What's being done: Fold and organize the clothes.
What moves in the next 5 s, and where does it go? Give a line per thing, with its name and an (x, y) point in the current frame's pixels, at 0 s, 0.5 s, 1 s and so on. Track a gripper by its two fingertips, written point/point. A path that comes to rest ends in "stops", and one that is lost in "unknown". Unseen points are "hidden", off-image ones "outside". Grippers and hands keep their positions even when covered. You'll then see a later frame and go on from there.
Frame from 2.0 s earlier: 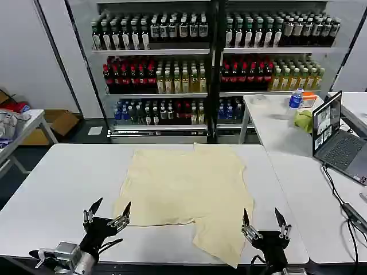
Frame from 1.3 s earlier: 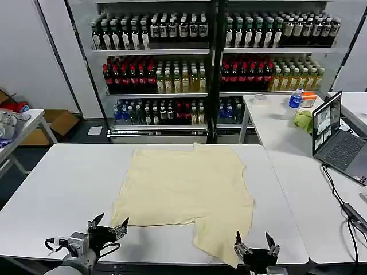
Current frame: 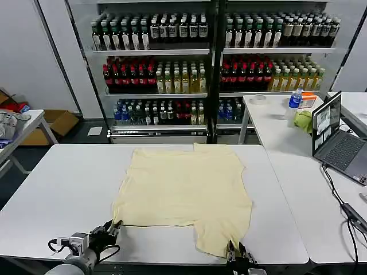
pale yellow T-shirt: (189, 192) (188, 194) (189, 192) (188, 188) (187, 183) stops
robot's left gripper: (118, 225)/(118, 225) (118, 225)/(119, 225) (114, 218)/(114, 218) (115, 208)/(115, 208) (119, 200)/(119, 200) (126, 194)/(126, 194) (121, 191)/(137, 193) (117, 192)/(135, 194) (111, 197)/(130, 198) (119, 199)/(120, 199) (120, 201)/(120, 201)
robot's right gripper: (231, 245)/(231, 245) (235, 239)/(235, 239) (245, 229)/(245, 229) (248, 210)/(248, 210) (242, 192)/(242, 192) (234, 183)/(234, 183) (220, 183)/(238, 179) (221, 186)/(240, 182) (231, 196)/(251, 194) (239, 203)/(242, 203) (241, 204)/(241, 204)

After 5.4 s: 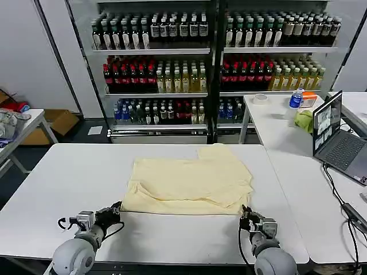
pale yellow T-shirt: (190, 184) (192, 185) (193, 186) (193, 186) (193, 186) (192, 192) (191, 200) (190, 207) (190, 209) stops
robot's left gripper: (122, 204)/(122, 204) (121, 204)/(121, 204) (116, 206)/(135, 205) (131, 208)/(131, 208) (131, 209)/(131, 209) (129, 213)/(130, 213) (125, 224)/(125, 224) (118, 239)/(119, 239) (102, 236)/(124, 237) (101, 209)/(122, 209) (112, 187)/(130, 187)
robot's right gripper: (243, 205)/(243, 205) (237, 206)/(257, 206) (238, 208)/(259, 207) (244, 209)/(246, 208) (245, 209)/(245, 209) (248, 211)/(248, 211) (252, 220)/(252, 220) (247, 239)/(255, 238) (245, 228)/(269, 225) (235, 197)/(256, 195) (225, 174)/(243, 172)

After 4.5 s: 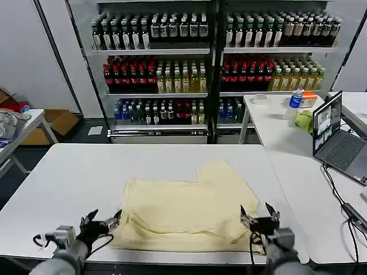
pale yellow T-shirt: (190, 211) (190, 211) (190, 211) (190, 211) (190, 211) (190, 210) (190, 209) (189, 211) (188, 215) (189, 222) (190, 223)
robot's left gripper: (101, 209)/(122, 209) (112, 187)/(130, 187) (121, 180)/(138, 180) (124, 181)/(140, 182) (132, 183)/(132, 183) (134, 184)/(134, 184) (132, 180)/(132, 180) (129, 178)/(129, 178) (129, 188)/(129, 188) (128, 204)/(128, 204) (120, 213)/(139, 216)
robot's right gripper: (235, 197)/(256, 195) (225, 174)/(243, 172) (223, 170)/(240, 169) (221, 169)/(237, 168) (226, 169)/(226, 169) (226, 169)/(226, 169) (226, 162)/(226, 162) (232, 162)/(232, 162) (239, 178)/(239, 178) (247, 202)/(247, 202) (239, 213)/(260, 211)

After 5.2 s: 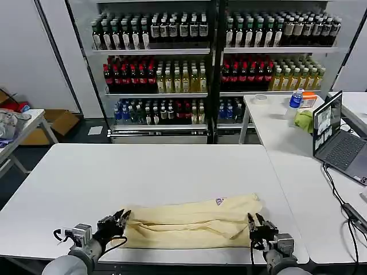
pale yellow T-shirt: (190, 224) (190, 224) (190, 224) (189, 225) (169, 222) (140, 217) (129, 215) (141, 216) (147, 217) stops
robot's left gripper: (118, 211)/(137, 214) (113, 214)/(133, 215) (129, 222)/(130, 222) (130, 224)/(130, 224) (111, 217)/(111, 217) (58, 200)/(59, 200) (81, 187)/(82, 187) (127, 195)/(128, 195) (152, 200)/(159, 201) (158, 198)/(179, 202) (138, 198)/(159, 198)
robot's right gripper: (240, 214)/(261, 212) (244, 214)/(266, 212) (246, 215)/(269, 213) (248, 213)/(271, 211) (249, 210)/(272, 209) (249, 207)/(271, 205) (250, 208)/(272, 206) (248, 208)/(270, 206) (246, 208)/(267, 205) (244, 207)/(266, 205) (242, 207)/(263, 205)

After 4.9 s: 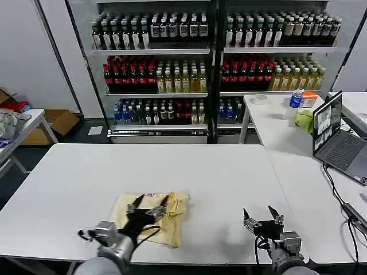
pale yellow T-shirt: (150, 218) (150, 218) (150, 218) (150, 218) (150, 218) (149, 218) (142, 216) (109, 207) (76, 197) (75, 202) (105, 205)
robot's left gripper: (148, 197)/(169, 198) (111, 202)/(131, 199) (110, 210)/(127, 205) (113, 211)/(129, 206) (119, 209)/(134, 204) (126, 206)/(126, 206) (125, 204)/(125, 204) (103, 194)/(103, 194) (48, 163)/(48, 163) (89, 195)/(90, 195) (135, 199)/(136, 199)
robot's right gripper: (243, 207)/(264, 205) (242, 208)/(263, 205) (246, 208)/(267, 205) (249, 208)/(271, 206) (252, 208)/(275, 206) (254, 209)/(277, 207) (256, 209)/(279, 207) (255, 207)/(279, 205) (252, 203)/(275, 202) (256, 204)/(279, 204) (255, 206)/(278, 205)

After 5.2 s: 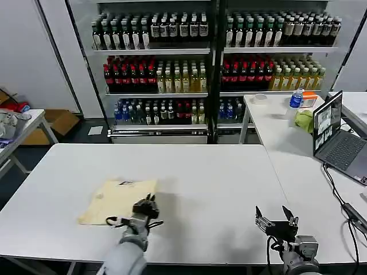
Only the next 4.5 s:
pale yellow T-shirt: (120, 203) (155, 195) (161, 197) stops
robot's left gripper: (152, 195)/(152, 195) (177, 189)/(196, 195) (191, 178)/(210, 181) (132, 175)/(151, 173) (97, 185)/(118, 181) (89, 188)/(110, 183) (87, 187)/(108, 183) (86, 186)/(108, 182) (91, 187)/(112, 183) (90, 187)/(111, 183)
robot's right gripper: (255, 205)/(278, 205) (254, 202)/(277, 202) (250, 199)/(272, 198) (222, 193)/(242, 193) (190, 180)/(207, 183) (185, 177)/(185, 177) (185, 173)/(185, 173) (179, 168)/(195, 171) (185, 169)/(202, 170) (189, 173)/(189, 173)

